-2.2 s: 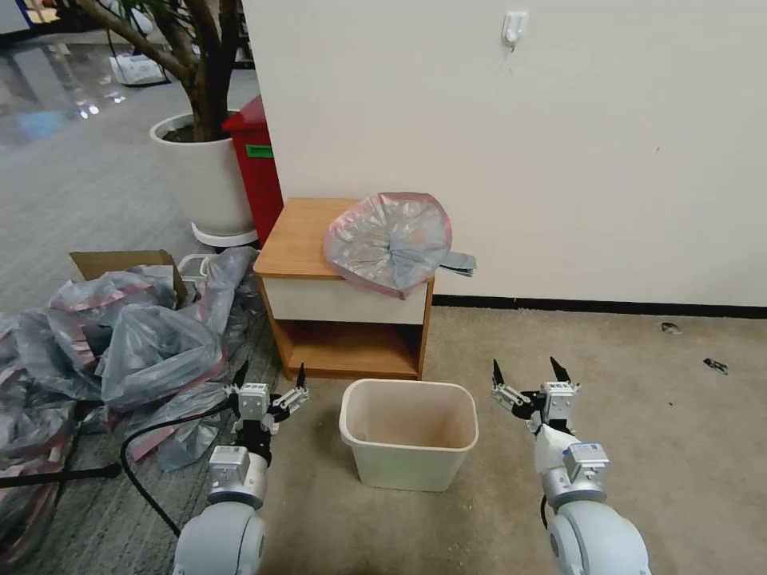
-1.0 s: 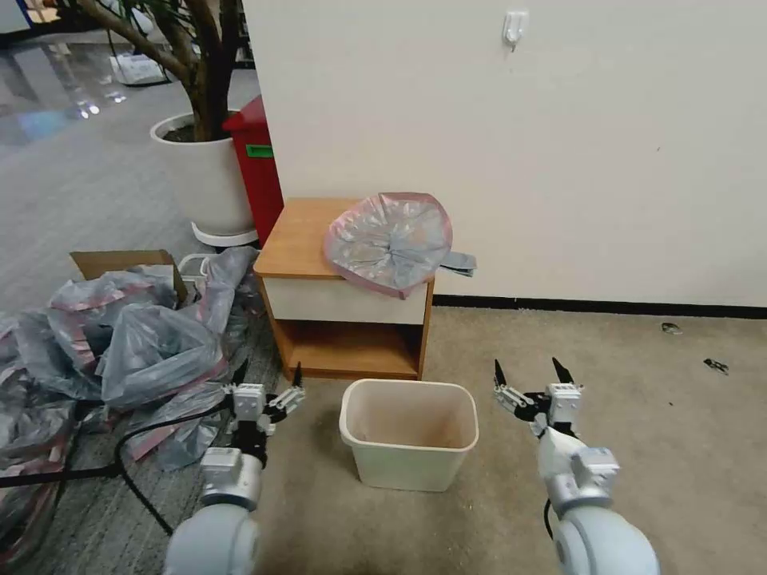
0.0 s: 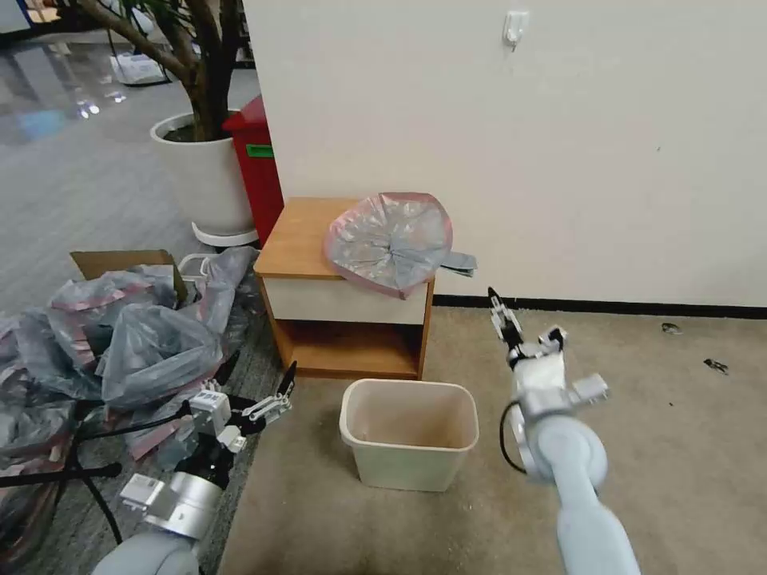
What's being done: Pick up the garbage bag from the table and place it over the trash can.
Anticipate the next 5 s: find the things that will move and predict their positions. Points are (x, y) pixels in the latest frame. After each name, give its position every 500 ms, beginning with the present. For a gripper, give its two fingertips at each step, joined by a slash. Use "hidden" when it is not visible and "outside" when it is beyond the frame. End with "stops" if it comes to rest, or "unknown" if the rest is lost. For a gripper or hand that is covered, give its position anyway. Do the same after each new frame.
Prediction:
gray garbage bag with pink rim: (392, 244) (392, 244) (392, 244) (392, 244) (392, 245) (391, 249) (365, 328) (358, 382) (362, 399) (366, 404) (369, 402)
robot's left gripper: (240, 356)/(295, 366) (230, 368)/(287, 379) (226, 371)/(282, 380) (228, 376)/(283, 384) (231, 375)/(286, 383) (232, 376)/(287, 383) (233, 373)/(288, 381) (235, 375)/(291, 382) (235, 370)/(291, 378) (237, 370)/(292, 378) (255, 365)/(309, 380)
robot's right gripper: (502, 317)/(489, 288) (469, 303)/(460, 273) (467, 285)/(459, 255) (460, 270)/(454, 249) (455, 263)/(453, 258) (455, 261)/(455, 261) (428, 317)/(428, 317) (430, 387)/(430, 387) (435, 400)/(435, 400) (438, 410)/(430, 405) (472, 420)/(438, 402)

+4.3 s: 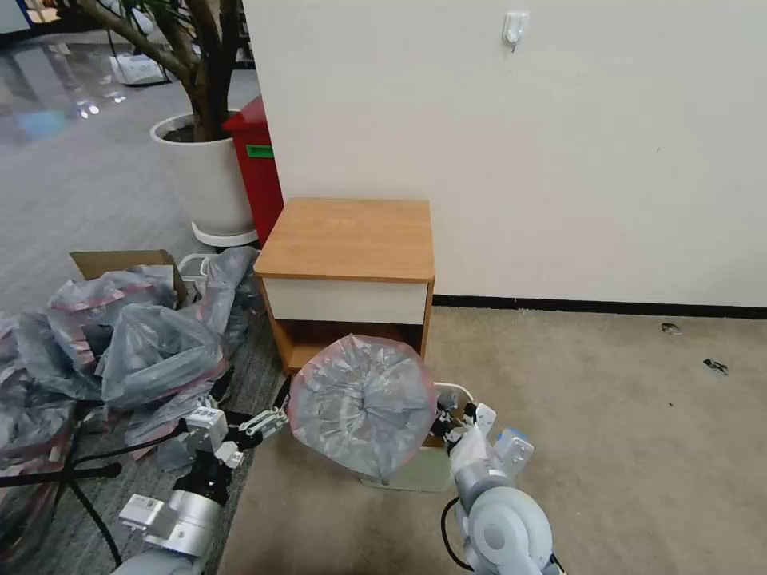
gray garbage bag with pink rim: (364, 405) (368, 403) (372, 401) (374, 400) (375, 400) (374, 401) (373, 403) (374, 405) (375, 407) (362, 412) (347, 416)
beige trash can: (409, 432) (409, 432) (409, 432) (409, 432) (409, 432) (409, 432) (408, 433) (407, 434) (405, 435) (394, 432) (381, 428)
robot's left gripper: (236, 370)/(291, 378) (243, 367)/(298, 377) (260, 342)/(319, 361) (306, 364)/(352, 369) (327, 361)/(365, 357) (320, 385)/(360, 382) (321, 398)/(363, 400) (328, 405)/(365, 409) (349, 406)/(363, 408) (344, 408)/(346, 408) (321, 397)/(324, 397)
robot's right gripper: (436, 405)/(434, 404) (453, 417)/(429, 404) (515, 411)/(471, 385) (537, 389)/(494, 359) (535, 402)/(490, 372) (542, 407)/(496, 377) (550, 409)/(504, 378) (551, 408)/(504, 378) (558, 409)/(510, 379) (551, 410)/(503, 380) (455, 381)/(403, 401)

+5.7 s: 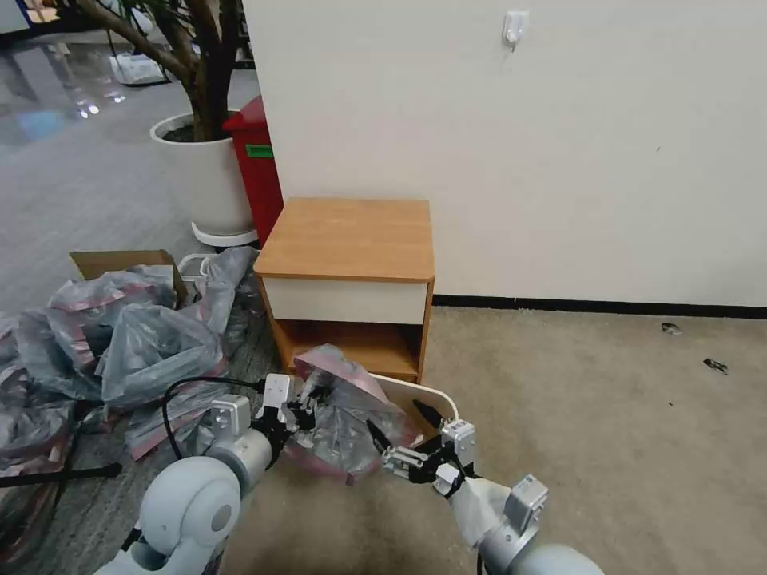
gray garbage bag with pink rim: (344, 416) (343, 414) (341, 413) (343, 414) (359, 405) (372, 407) (385, 409) (391, 412) (397, 384) (406, 369) (403, 374)
beige trash can: (382, 422) (382, 420) (382, 418) (380, 421) (384, 438) (391, 439) (399, 441) (400, 444) (407, 408) (410, 397) (401, 405)
robot's left gripper: (321, 388)/(324, 388) (322, 385)/(324, 385) (320, 384)/(322, 385) (320, 387)/(322, 387) (319, 390)/(322, 391) (324, 389)/(327, 389) (332, 381)/(334, 381) (338, 372)/(343, 372) (337, 370)/(341, 369) (337, 370)/(339, 370) (331, 379)/(332, 379)
robot's right gripper: (416, 403)/(372, 422) (404, 416)/(384, 423) (395, 420)/(394, 420) (393, 404)/(393, 404) (436, 389)/(436, 389) (469, 399)/(468, 399) (486, 416)/(486, 416) (489, 444)/(489, 444) (500, 441)/(480, 454) (520, 450)/(479, 475) (581, 413)/(527, 414)

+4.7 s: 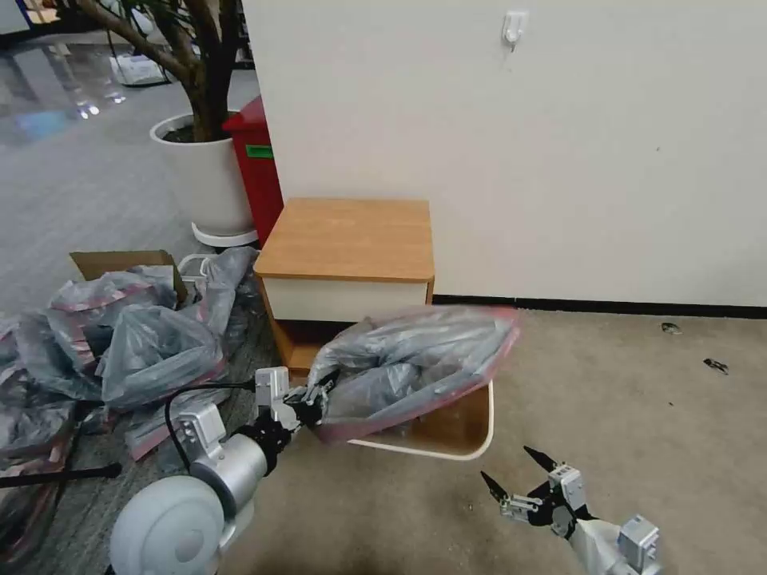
gray garbage bag with pink rim: (410, 368) (398, 379) (395, 374) (394, 374) (399, 376) (404, 377) (405, 378) (405, 379) (399, 385) (401, 381) (400, 374)
beige trash can: (409, 402) (395, 407) (393, 400) (392, 399) (395, 401) (398, 403) (399, 405) (397, 405) (392, 391) (388, 377) (389, 368)
robot's left gripper: (336, 373)/(338, 373) (329, 379)/(330, 379) (324, 374)/(326, 374) (326, 373)/(327, 373) (327, 369)/(328, 369) (330, 372)/(331, 372) (328, 372)/(330, 372) (328, 372)/(329, 372) (323, 366)/(324, 366) (321, 364)/(322, 364) (327, 367)/(328, 366)
robot's right gripper: (527, 450)/(484, 473) (605, 374)/(549, 365) (500, 369)/(463, 354) (433, 413)/(388, 416) (438, 422)/(392, 417) (436, 409)/(390, 401) (419, 402)/(392, 398) (407, 402)/(405, 402) (389, 428)/(389, 428) (407, 437)/(406, 437) (436, 432)/(436, 432)

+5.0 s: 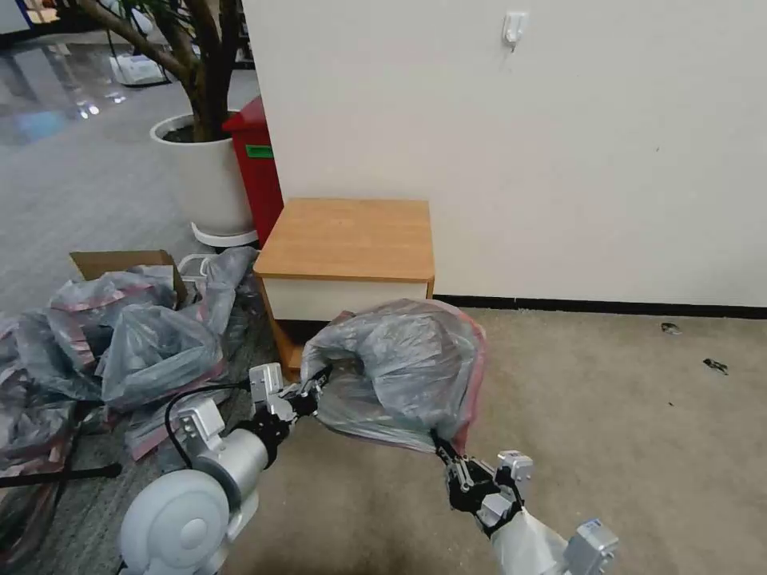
gray garbage bag with pink rim: (400, 374) (386, 377) (385, 394) (387, 404) (389, 413) (390, 416) (391, 418) (391, 419) (392, 419) (397, 418) (402, 416)
beige trash can: (389, 368) (388, 368) (388, 382) (388, 386) (388, 389) (388, 391) (387, 392) (387, 392) (388, 392) (392, 393) (395, 394)
robot's left gripper: (327, 367)/(328, 366) (327, 370)/(328, 370) (325, 378)/(327, 377) (322, 378)/(323, 378) (326, 383)/(328, 383) (327, 386)/(328, 386) (326, 386)/(328, 385) (328, 389)/(329, 388) stops
robot's right gripper: (436, 432)/(436, 432) (460, 423)/(450, 424) (483, 435)/(441, 450) (490, 419)/(433, 446) (502, 370)/(445, 384) (483, 369)/(452, 378) (469, 374)/(468, 374) (472, 368)/(471, 368) (483, 367)/(458, 374) (471, 373)/(471, 373) (486, 358)/(486, 358)

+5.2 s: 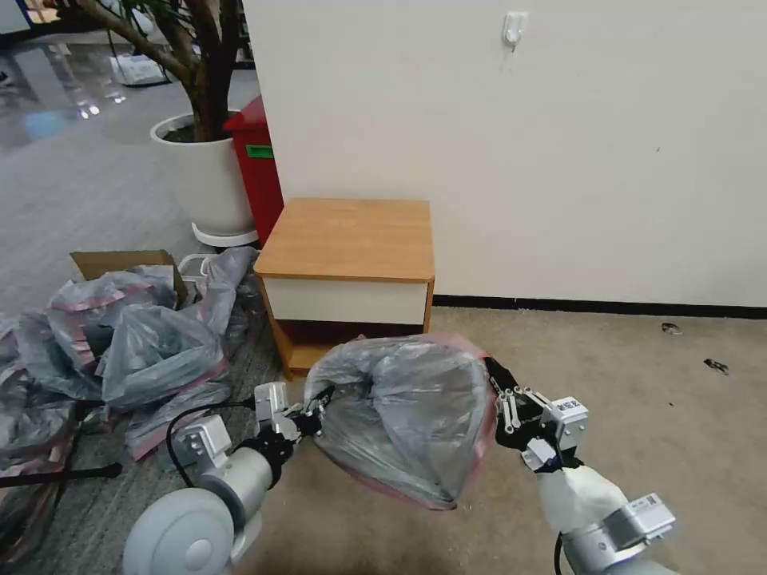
gray garbage bag with pink rim: (404, 416) (411, 407) (418, 406) (422, 404) (425, 403) (421, 406) (413, 411) (411, 415) (407, 416) (401, 413) (394, 411)
beige trash can: (397, 394) (406, 394) (416, 396) (421, 397) (425, 398) (421, 404) (411, 404) (406, 403) (402, 403) (395, 403) (387, 403)
robot's left gripper: (332, 389)/(333, 389) (343, 387)/(344, 387) (354, 388)/(356, 387) (361, 390)/(363, 389) (362, 390)/(365, 389) (358, 391)/(360, 390) (349, 393)/(352, 391) (344, 394)/(346, 392) (340, 392)/(341, 391) (333, 391)/(334, 391) (327, 394)/(328, 394)
robot's right gripper: (488, 359)/(488, 359) (492, 366)/(492, 366) (493, 369)/(493, 369) (499, 373)/(499, 373) (503, 375)/(503, 375) (518, 373)/(492, 379) (533, 368)/(478, 376) (534, 375)/(478, 383) (550, 375)/(494, 386) (550, 377)/(497, 379) (559, 357)/(506, 355)

